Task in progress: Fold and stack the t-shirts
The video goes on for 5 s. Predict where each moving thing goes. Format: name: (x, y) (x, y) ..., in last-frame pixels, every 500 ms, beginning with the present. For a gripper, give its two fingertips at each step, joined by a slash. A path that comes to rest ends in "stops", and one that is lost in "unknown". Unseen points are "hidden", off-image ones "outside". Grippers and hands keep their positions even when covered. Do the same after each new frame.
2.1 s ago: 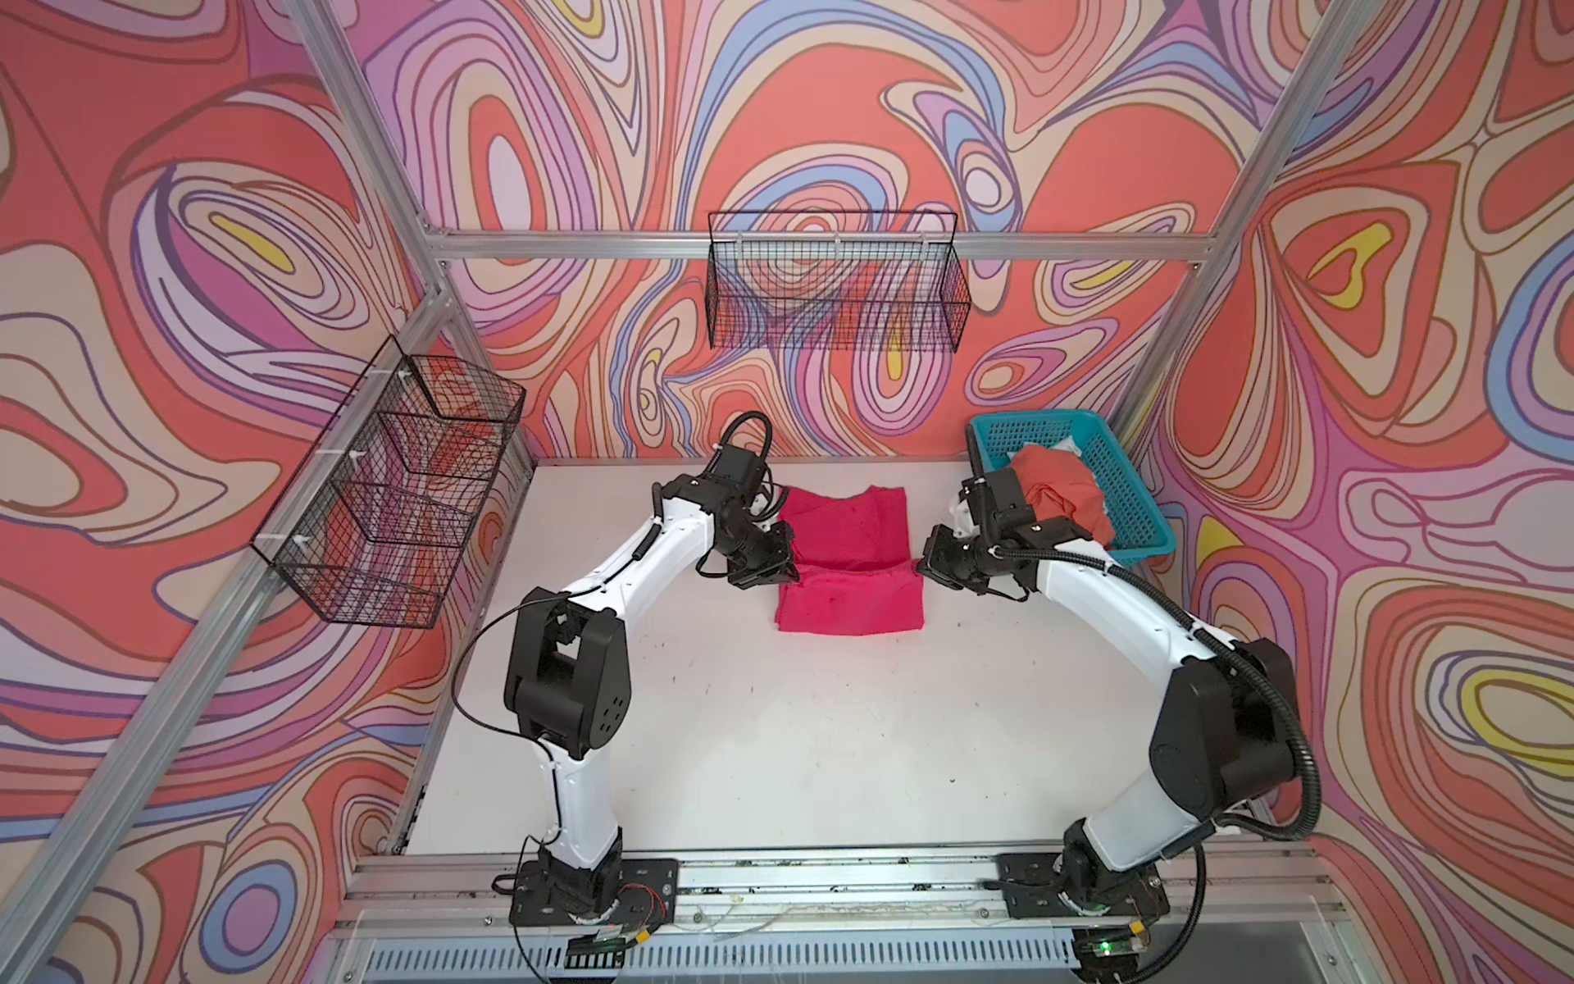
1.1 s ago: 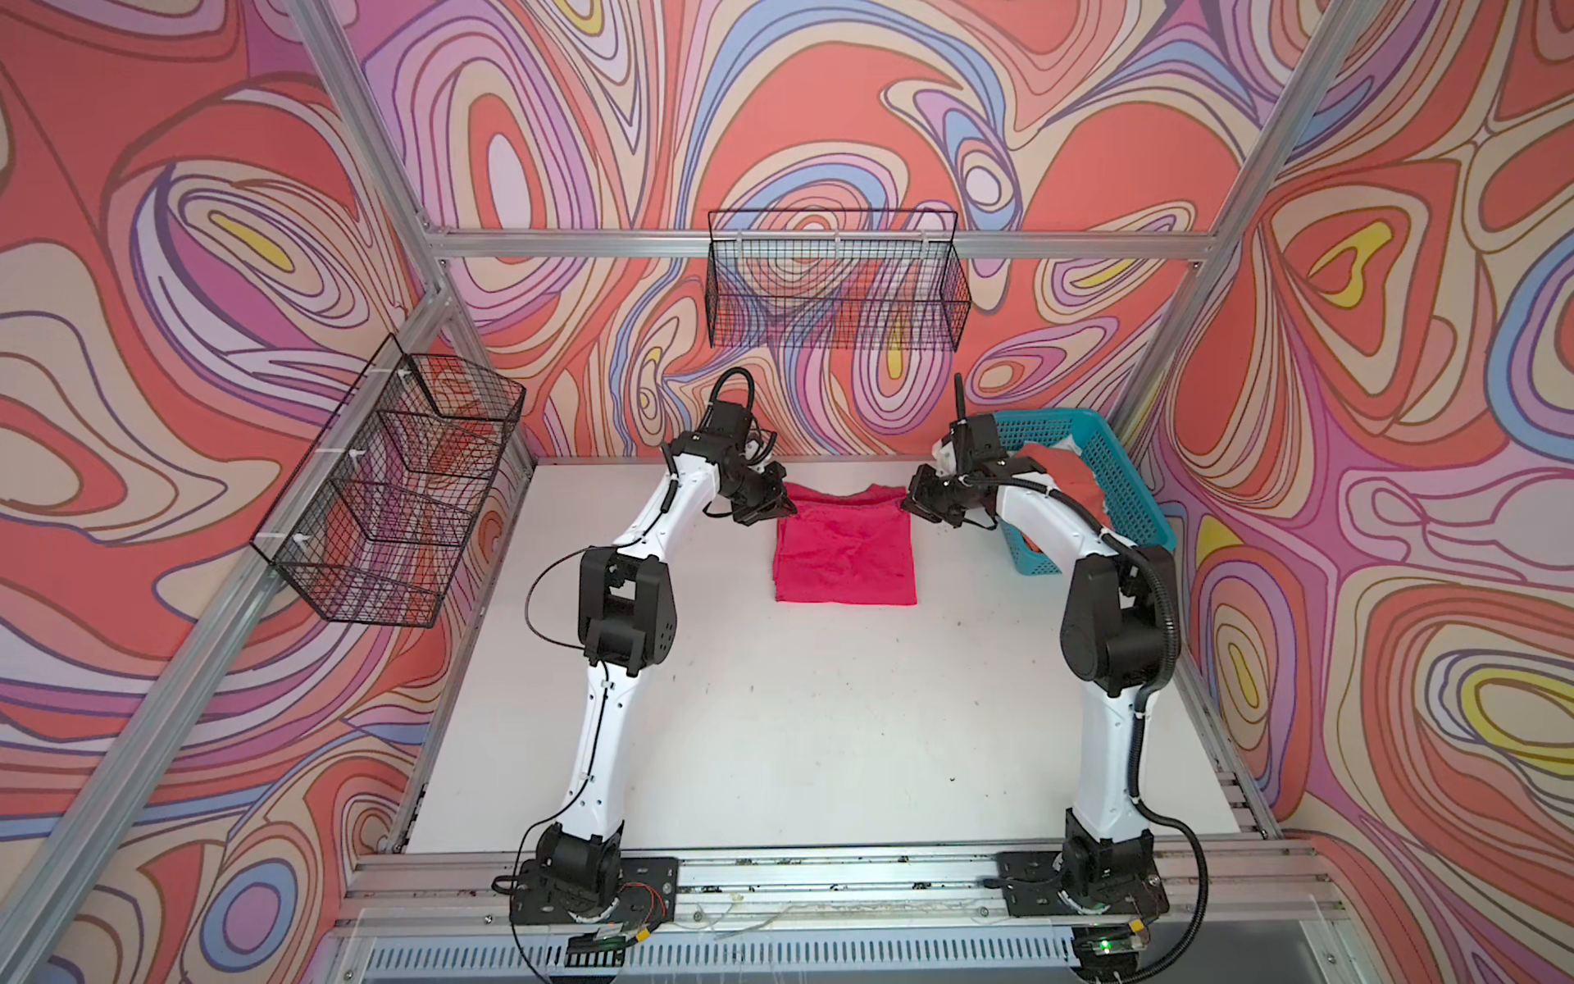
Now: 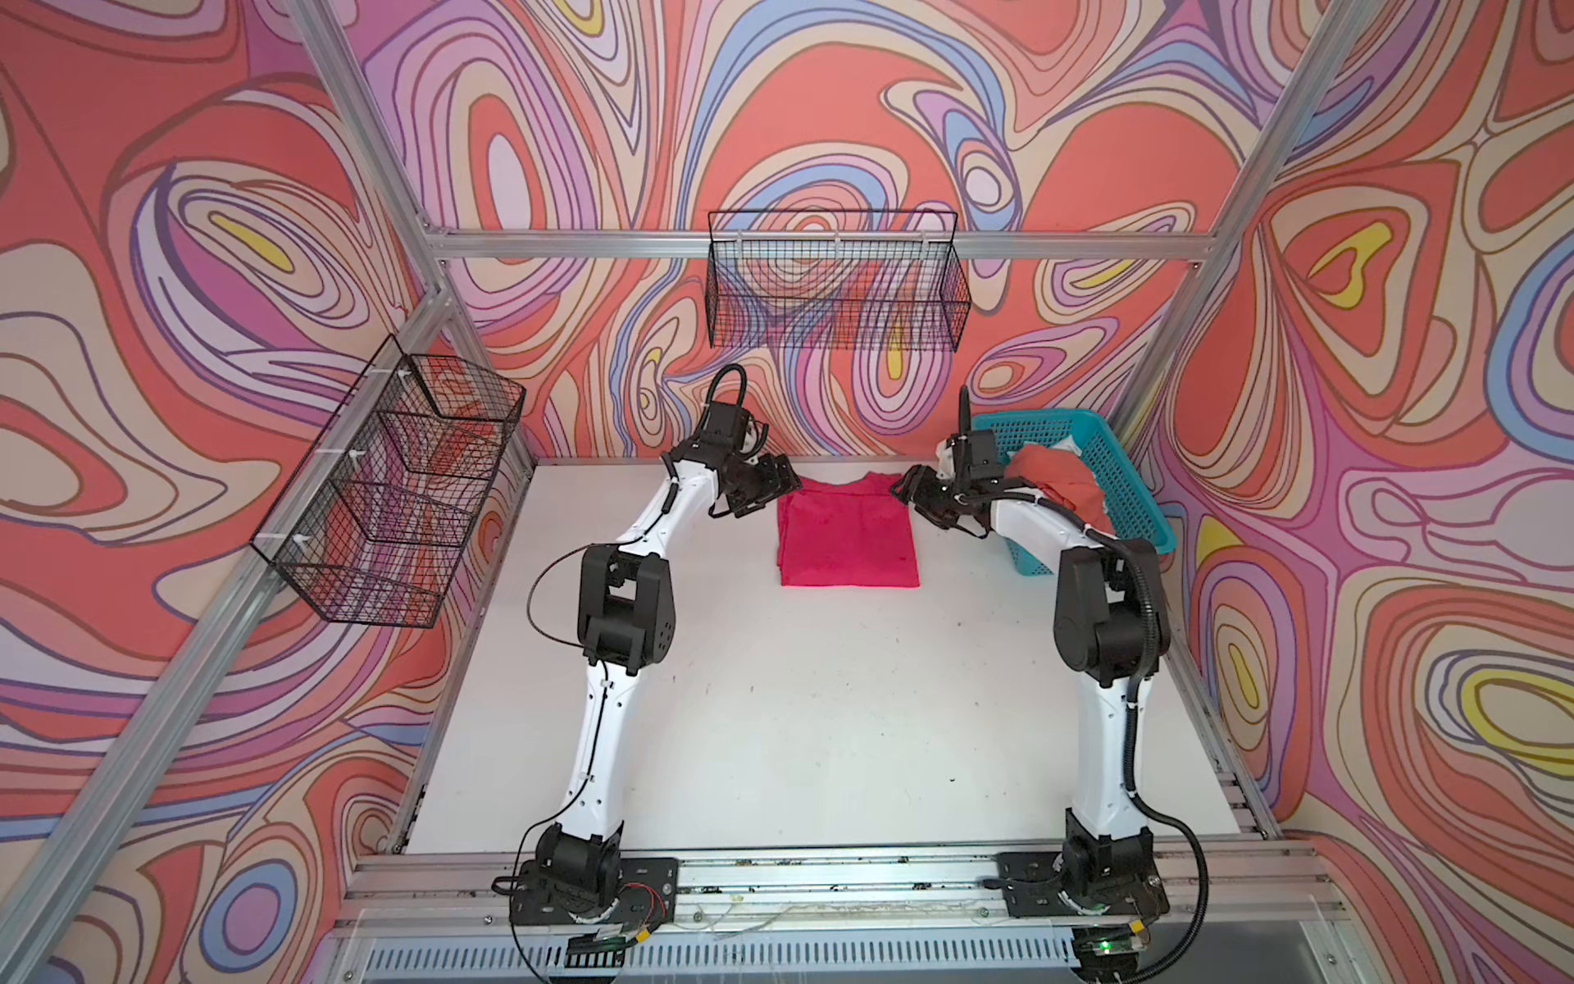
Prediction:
magenta t-shirt: (849, 531) (849, 531) (843, 563) (837, 614) (836, 625) (836, 625) (836, 625) (837, 619) (838, 609) (839, 599) (841, 587)
robot's left gripper: (768, 502)/(802, 484) (807, 544)/(837, 531) (792, 607)/(817, 596) (772, 682)/(805, 666) (772, 549)/(797, 542) (780, 570)/(803, 566) (779, 584)/(799, 581) (791, 584)/(793, 583) (787, 556)/(788, 556) (784, 548)/(785, 548) (784, 528)/(785, 528)
robot's right gripper: (890, 489)/(915, 506) (865, 531)/(888, 542) (857, 578)/(881, 587) (858, 644)/(887, 653) (893, 565)/(922, 574) (891, 583)/(914, 590) (894, 588)/(914, 594) (901, 588)/(901, 588) (904, 566)/(904, 566) (907, 545)/(907, 545) (904, 524)/(904, 524)

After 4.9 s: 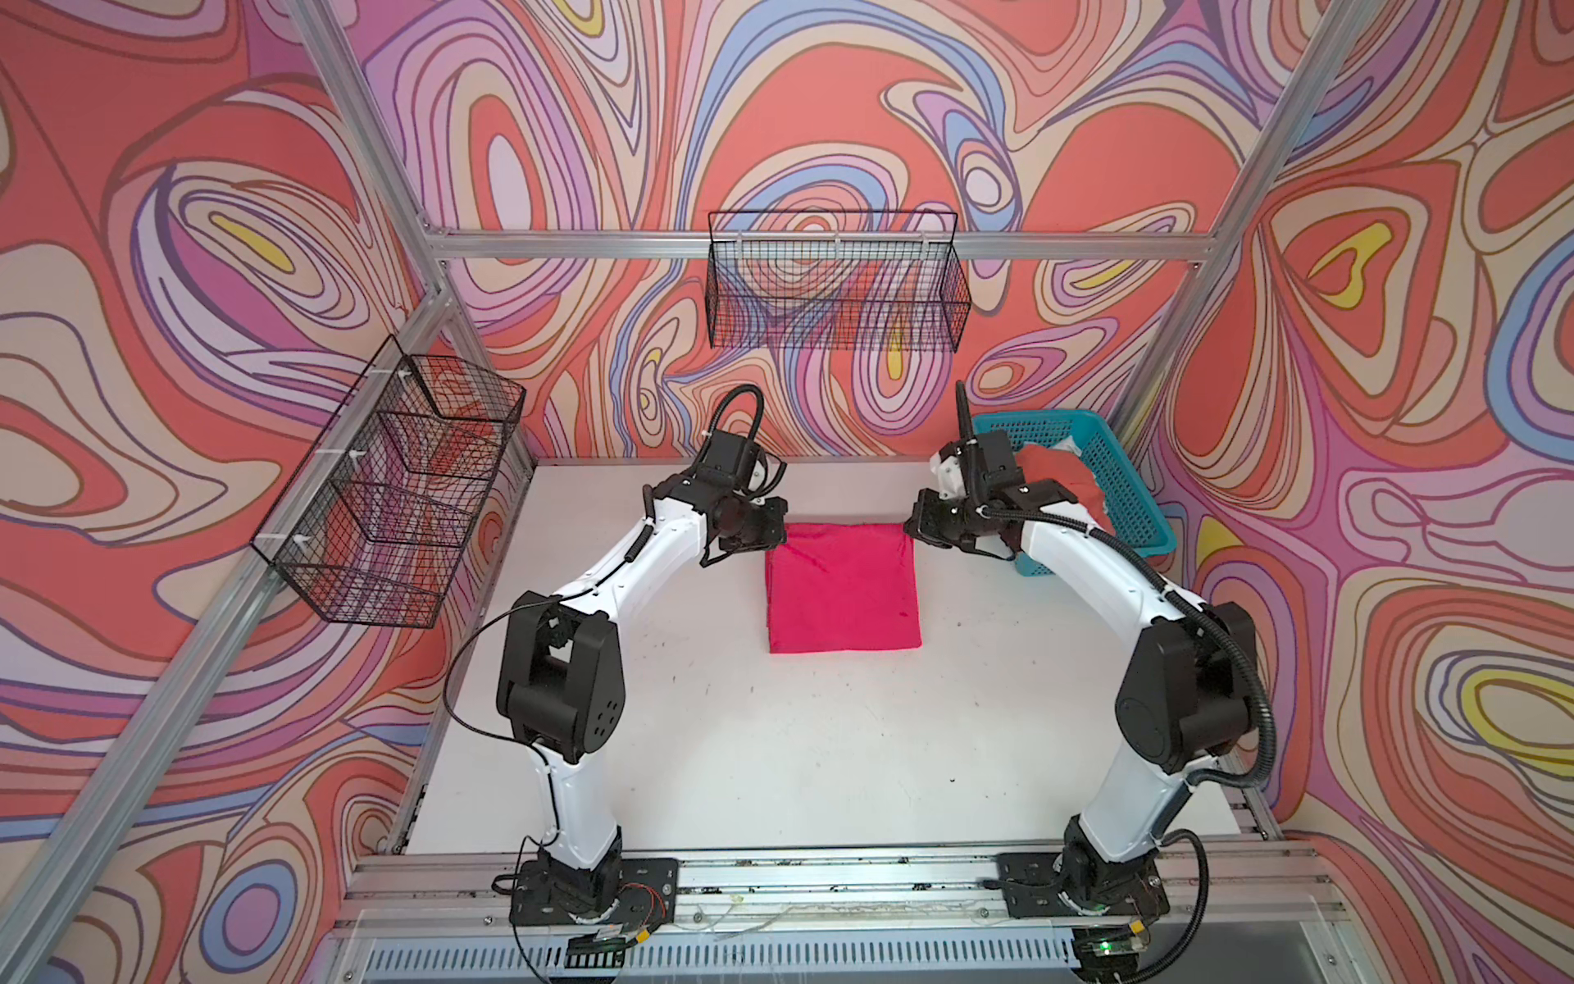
magenta t-shirt: (841, 588) (837, 582) (834, 573) (834, 573) (834, 573) (817, 602) (804, 622) (769, 631) (698, 650) (698, 652) (640, 650)
robot's left gripper: (783, 535)/(784, 535) (784, 528)/(784, 528) (784, 517)/(791, 516) (763, 524)/(797, 515) (786, 575)/(809, 567) (752, 627)/(783, 617) (793, 611)/(841, 610) (739, 644)/(784, 643) (692, 657)/(738, 650) (666, 596)/(716, 579) (642, 581)/(691, 558)
robot's right gripper: (906, 527)/(906, 528) (897, 522)/(897, 522) (892, 519)/(898, 521) (876, 513)/(898, 521) (859, 572)/(875, 577) (834, 612)/(851, 617) (907, 551)/(937, 563) (917, 566)/(947, 578) (842, 591)/(872, 599) (751, 648)/(777, 653) (677, 657)/(697, 659)

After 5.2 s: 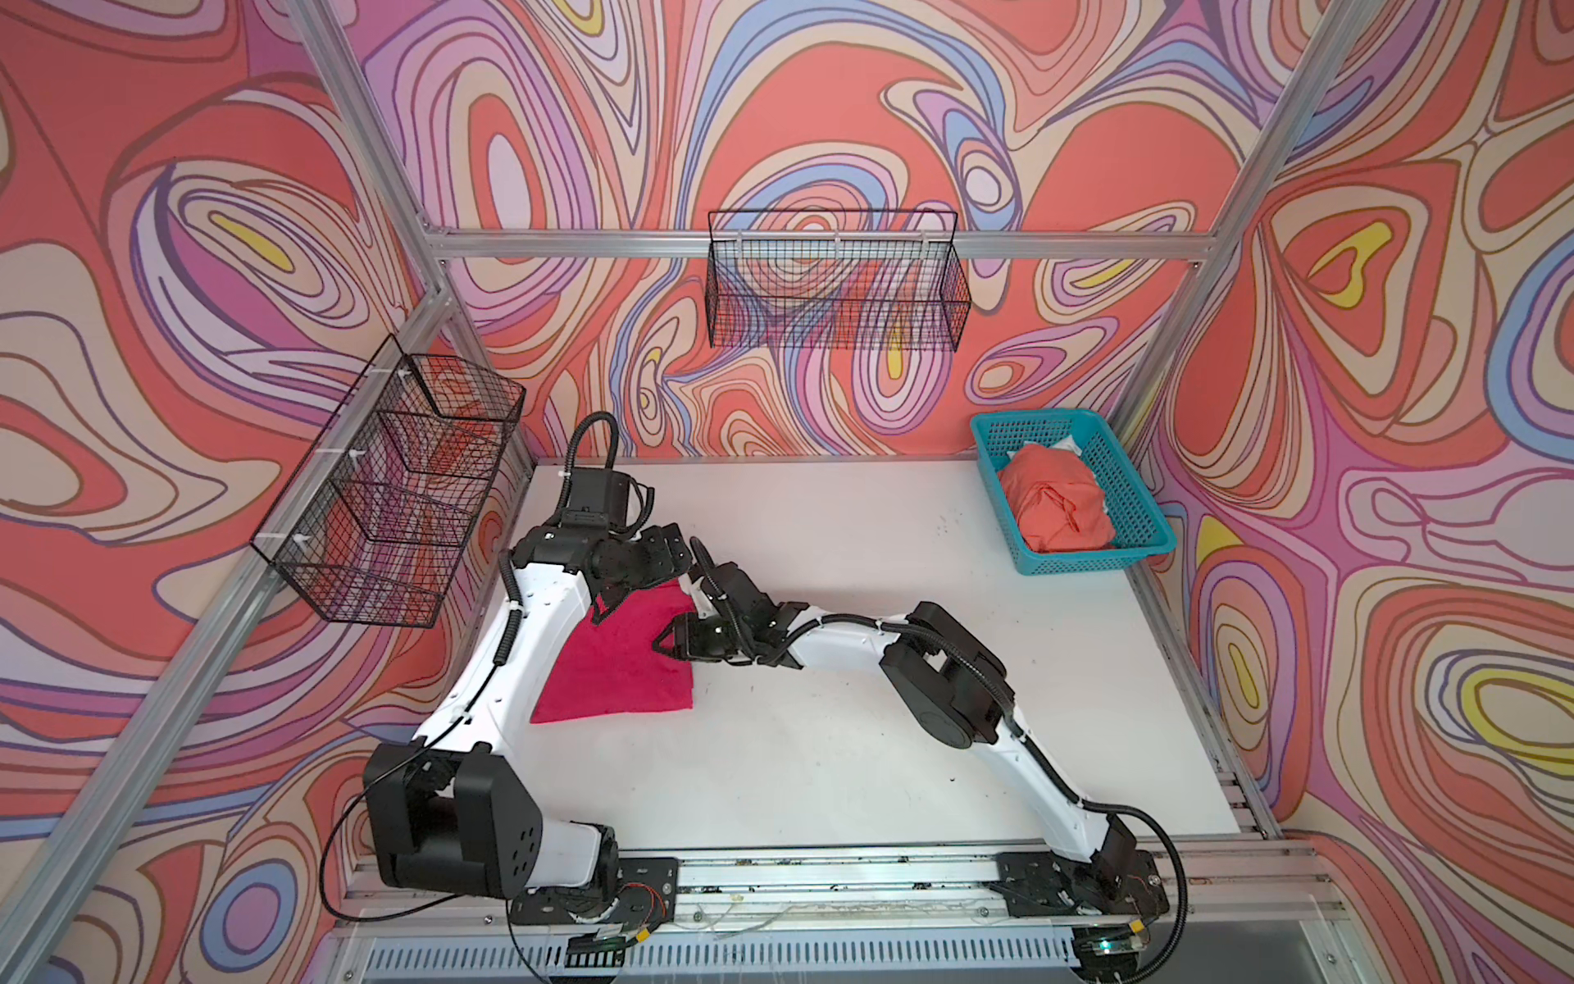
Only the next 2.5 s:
robot's left gripper: (640, 579)/(689, 556) (632, 575)/(681, 551) (623, 595)/(676, 570) (589, 627)/(652, 614) (576, 626)/(638, 615) (581, 608)/(641, 599)
robot's right gripper: (652, 646)/(671, 648) (638, 645)/(660, 648) (720, 606)/(754, 609) (891, 563)/(945, 563) (978, 577)/(1035, 580) (982, 588)/(1038, 590)

